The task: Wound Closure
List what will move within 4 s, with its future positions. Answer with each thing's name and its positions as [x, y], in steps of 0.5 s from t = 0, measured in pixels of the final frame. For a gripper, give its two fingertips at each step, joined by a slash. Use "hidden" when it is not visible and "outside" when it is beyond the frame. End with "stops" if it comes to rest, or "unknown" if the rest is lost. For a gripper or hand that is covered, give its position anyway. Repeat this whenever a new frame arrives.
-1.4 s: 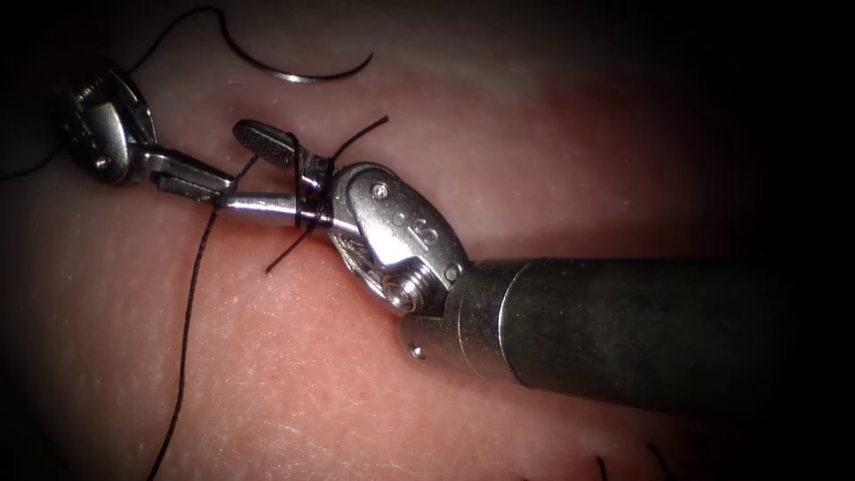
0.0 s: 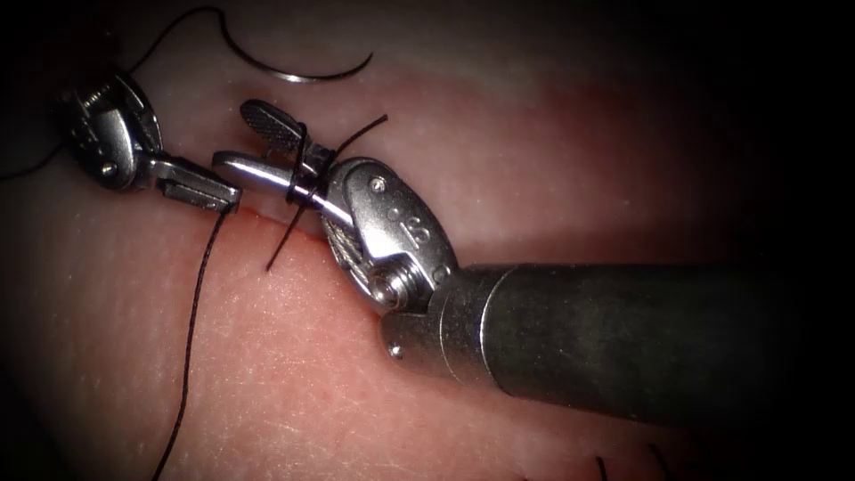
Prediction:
black suture thread: [240, 204] [247, 217] [261, 227] [278, 242] [286, 246] [293, 241] [297, 234] [299, 228] [299, 227]
left gripper: [240, 194]/[235, 208] [249, 210]/[243, 227] [269, 211]/[262, 227] [294, 220]/[287, 238] [302, 227]/[294, 244] [313, 215]/[306, 233] [321, 202]/[315, 220] [325, 191]/[320, 208] [326, 187]/[321, 205]
right gripper: [215, 159]/[244, 106] [234, 165]/[257, 120] [262, 192]/[301, 132] [294, 170]/[338, 131] [321, 167]/[355, 146] [319, 162]/[362, 143] [314, 153]/[362, 136] [315, 141]/[360, 126] [311, 139]/[351, 125]

